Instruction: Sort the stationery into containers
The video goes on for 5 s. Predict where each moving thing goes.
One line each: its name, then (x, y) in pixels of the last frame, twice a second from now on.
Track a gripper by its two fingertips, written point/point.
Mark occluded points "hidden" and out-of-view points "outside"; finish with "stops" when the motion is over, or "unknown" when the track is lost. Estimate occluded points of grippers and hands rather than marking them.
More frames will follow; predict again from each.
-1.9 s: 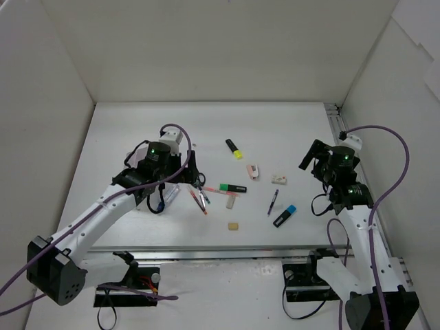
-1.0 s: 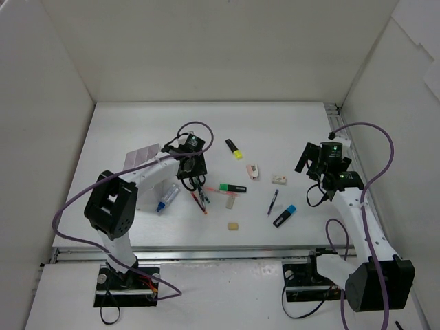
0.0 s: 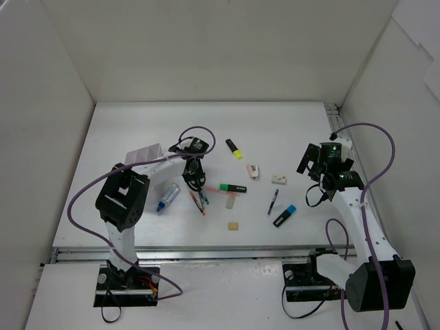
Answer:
green pen: (202, 192) (197, 185) (185, 157) (157, 136) hidden hidden hidden (153, 156) stops
robot's left gripper: (195, 179)/(198, 178) (198, 176)/(198, 176) (188, 140)/(189, 140) (151, 117)/(151, 117) (155, 132)/(158, 133) (143, 131)/(166, 137) (183, 156)/(201, 170) (192, 169)/(212, 173) (183, 193)/(201, 187) (187, 194)/(193, 192) (190, 192)/(190, 192)
robot's right gripper: (304, 168)/(327, 178) (304, 167)/(328, 177) (304, 167)/(327, 177) (303, 167)/(327, 176) (304, 167)/(327, 176) (301, 166)/(325, 174) (297, 173)/(320, 181) (293, 178)/(316, 185) stops

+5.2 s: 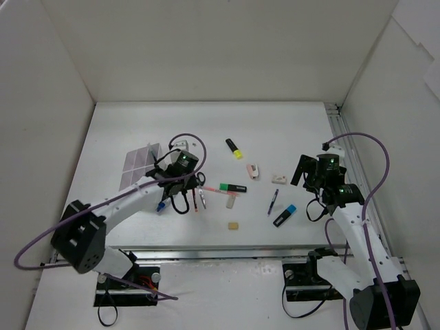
red pen: (195, 196) (166, 152) (153, 146) (155, 157) hidden (155, 157) stops
pink pen: (221, 192) (221, 192) (221, 192) (221, 192) (221, 192) (221, 192) (221, 192) (221, 192) (220, 192) (217, 190) (216, 162)
robot's left gripper: (192, 182)/(193, 181) (158, 129)/(159, 129) (156, 130)/(157, 130) (137, 133)/(162, 137) (180, 160)/(202, 155) (207, 181)/(225, 170) (207, 190)/(219, 176) (207, 191)/(213, 182) (212, 188)/(213, 187) (209, 187)/(209, 186) (208, 147)/(208, 147)
robot's right gripper: (295, 178)/(319, 186) (295, 178)/(319, 186) (296, 179)/(319, 186) (295, 178)/(319, 186) (298, 177)/(322, 186) (304, 179)/(328, 189) (302, 181)/(325, 191) (299, 181)/(322, 191) (299, 182)/(323, 192) (301, 181)/(325, 192) (303, 181)/(326, 192)

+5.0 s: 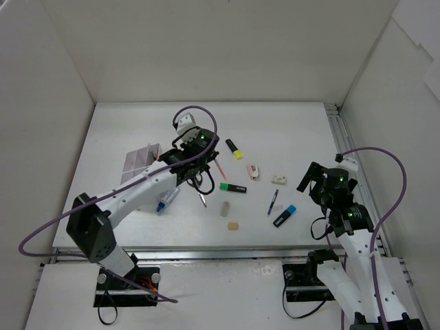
pink pen: (216, 162) hidden (145, 142) (150, 152) (152, 155) hidden (152, 155) stops
robot's left gripper: (210, 149)/(210, 149) (142, 120)/(142, 120) (137, 129)/(137, 129) (144, 132)/(145, 132) (138, 141)/(162, 141) (164, 154)/(188, 156) (191, 171)/(213, 172) (246, 171)/(258, 189) (264, 175)/(278, 189) (265, 192)/(277, 200) (269, 193)/(270, 194)
robot's right gripper: (303, 181)/(326, 192) (304, 181)/(328, 192) (305, 181)/(329, 192) (306, 181)/(329, 192) (306, 181)/(329, 192) (303, 182)/(327, 192) (302, 183)/(326, 193) (299, 191)/(322, 202) (320, 194)/(342, 211) stops

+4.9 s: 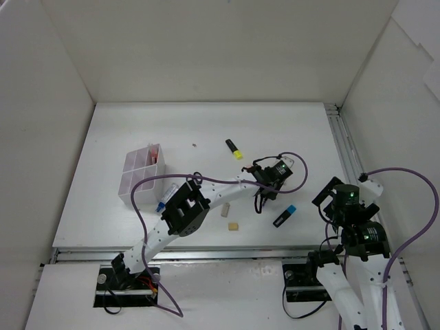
purple pen: (268, 195) hidden (221, 161) (179, 173) (165, 171) (161, 169) (163, 165) (163, 162) (162, 160) (165, 158) (177, 148)
clear pen cap: (278, 208) (278, 208) (278, 208) (278, 208) (278, 208) (278, 208) (278, 208) (278, 208) (277, 206) (274, 199) (239, 189)
robot's left gripper: (268, 193)/(272, 195) (267, 191)/(267, 191) (235, 162)/(235, 163) (178, 172)/(179, 172) (166, 169)/(166, 169) (161, 167)/(162, 167) (165, 164)/(165, 163) (163, 158)/(163, 158) (164, 158)/(164, 158) (166, 156)/(166, 156) (179, 139)/(179, 140)
robot's right gripper: (322, 197)/(345, 214) (313, 195)/(337, 210) (278, 190)/(300, 199) (258, 203)/(280, 209) (252, 199)/(273, 205) (251, 187)/(273, 186) (263, 191)/(283, 183) (272, 205)/(287, 195) (276, 205)/(280, 202) (274, 200)/(275, 199) (237, 183)/(238, 182)

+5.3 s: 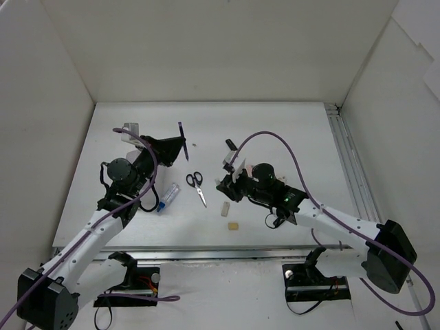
purple pen: (184, 142) (195, 152) (199, 157) (201, 160) (202, 160) (201, 162) (200, 164) (201, 166) (205, 167) (210, 168) (214, 162)
clear pen cap: (219, 184) (206, 186) (205, 183) (203, 181) (203, 181) (203, 182) (203, 183) (204, 183) (209, 182) (215, 181) (217, 176)
robot's left gripper: (184, 138)/(184, 138) (196, 150)/(196, 150) (200, 155)/(200, 155) (201, 156)/(201, 156) (202, 157)/(202, 157) (202, 160)/(202, 160) (200, 162)/(200, 162) (200, 165)/(201, 165) (207, 165)/(207, 165) (212, 167)/(212, 168) (215, 169)/(215, 169)
robot's right gripper: (217, 187)/(218, 186) (205, 188)/(206, 186) (203, 185)/(204, 183) (202, 184)/(203, 182) (202, 185)/(203, 183) (203, 186)/(204, 184) (203, 183)/(204, 182) (204, 184)/(204, 183) (208, 183)/(209, 182) (214, 183)/(215, 181) (218, 185)/(219, 183)

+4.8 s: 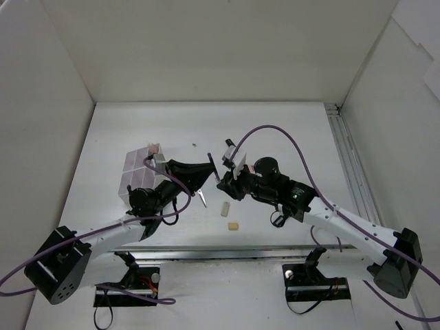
purple pen: (214, 168) (212, 153) (214, 163) (216, 180) (217, 190) (218, 191) (199, 177) (152, 142) (147, 145) (151, 159) hidden
clear pen cap: (219, 182) (215, 166) (217, 177) (222, 195) (224, 205) hidden hidden hidden hidden hidden hidden
robot's left gripper: (217, 169)/(217, 169) (210, 165)/(221, 181) (182, 169)/(201, 188) (200, 164)/(210, 191) (215, 178)/(213, 206) (222, 198)/(222, 200) (217, 186)/(217, 187) (153, 128)/(154, 128) (150, 122)/(151, 122) (151, 136)/(162, 139) (132, 122)/(155, 126)
robot's right gripper: (217, 185)/(218, 183) (213, 172)/(214, 171) (219, 163)/(220, 162) (228, 201)/(229, 200) (224, 209)/(225, 209) (223, 202)/(224, 202) (221, 177)/(238, 176) (258, 158)/(279, 159) (263, 158)/(285, 159) (270, 162)/(292, 163) (247, 180)/(267, 169)

